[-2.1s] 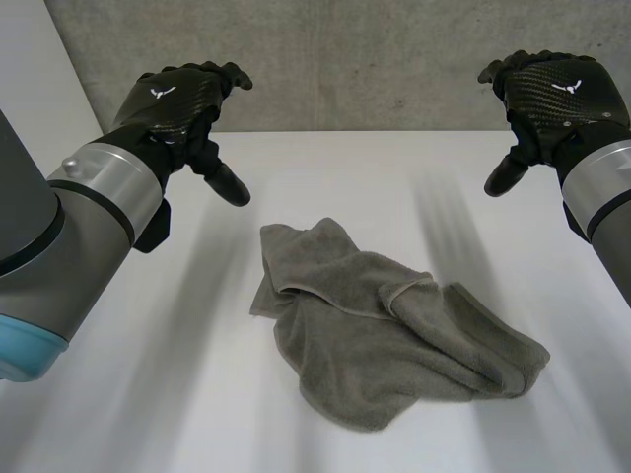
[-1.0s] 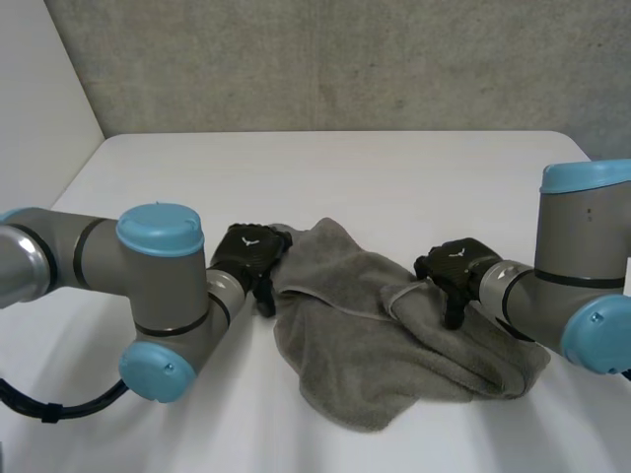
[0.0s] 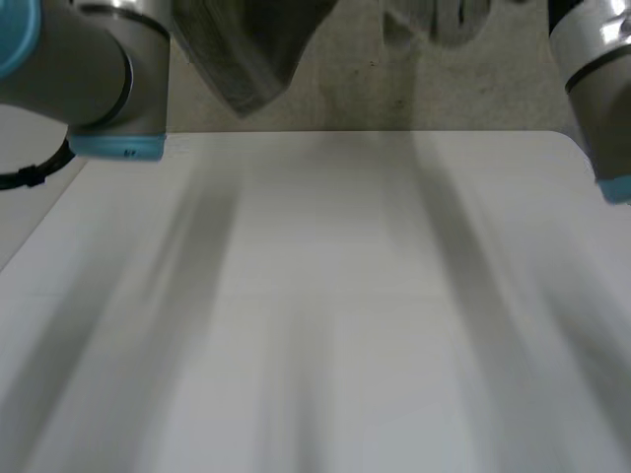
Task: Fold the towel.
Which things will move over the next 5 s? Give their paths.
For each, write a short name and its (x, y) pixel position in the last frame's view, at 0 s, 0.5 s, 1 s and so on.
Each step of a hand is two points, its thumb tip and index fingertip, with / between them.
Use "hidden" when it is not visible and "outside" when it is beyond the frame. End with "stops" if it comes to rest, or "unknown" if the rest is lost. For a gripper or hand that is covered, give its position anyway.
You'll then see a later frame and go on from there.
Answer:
gray towel: (311, 15) (317, 180) (319, 240) (318, 240) (317, 242) (318, 240) (316, 239) (311, 242) (317, 224) (317, 221) (284, 235)
left robot hand: outside (211, 218)/(226, 175) (208, 292)/(225, 248) (201, 291)/(216, 248) (197, 290)/(211, 248) (188, 286)/(201, 248) (201, 293)/(217, 249) (232, 311)/(255, 253) (214, 277)/(234, 226) (175, 221)/(190, 177) (166, 241)/(178, 205)
right robot hand: outside (457, 235)/(425, 183) (435, 270)/(404, 229) (448, 286)/(413, 243) (471, 302)/(441, 264) (492, 273)/(476, 251) (504, 262)/(491, 242) (505, 268)/(492, 246) (530, 225)/(518, 206) (529, 182)/(512, 166) (490, 206)/(469, 193)

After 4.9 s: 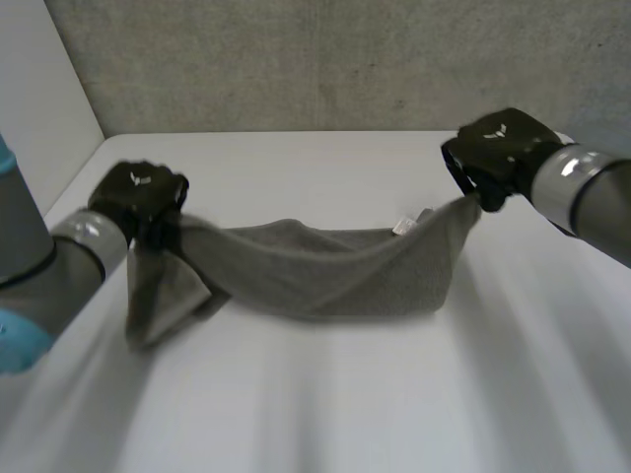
gray towel: (301, 268) (215, 103) (211, 204) (204, 178) (234, 263) (240, 313) (242, 270) (265, 273) (294, 293) (313, 306) (318, 310)
left robot hand: (166, 241)/(178, 205) outside (153, 205)/(162, 168) (142, 51)/(173, 32) (148, 173)/(175, 121) (146, 272)/(178, 202) (106, 247)/(134, 179) (129, 263)/(154, 202) (170, 297)/(193, 243) (191, 318)/(214, 269) (179, 320)/(204, 274)
right robot hand: (490, 206)/(469, 193) outside (425, 276)/(386, 212) (350, 291)/(332, 214) (349, 305)/(324, 232) (320, 305)/(276, 242) (326, 233)/(297, 197) (372, 261)/(342, 219) (425, 320)/(387, 262) (456, 356)/(422, 306) (454, 370)/(417, 323)

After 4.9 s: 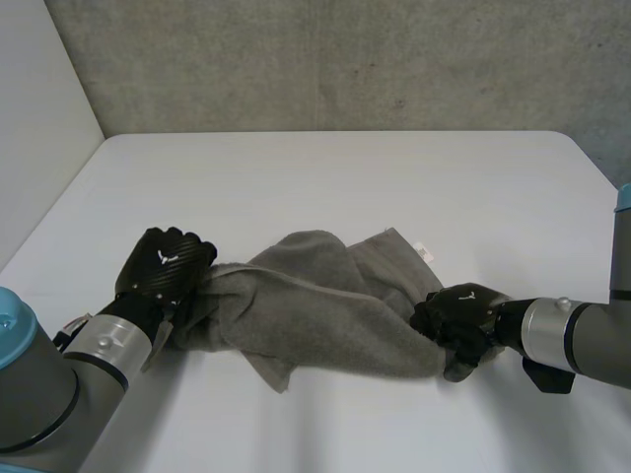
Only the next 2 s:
gray towel: (318, 310) (318, 308) (327, 275) (335, 241) (343, 207)
left robot hand: (179, 320)/(204, 274) (179, 320)/(204, 274) (137, 260)/(161, 211) (94, 200)/(118, 147) (51, 140)/(75, 84)
right robot hand: (453, 374)/(417, 325) (460, 351)/(419, 314) (505, 281)/(463, 240) (549, 210)/(506, 165) (594, 140)/(550, 91)

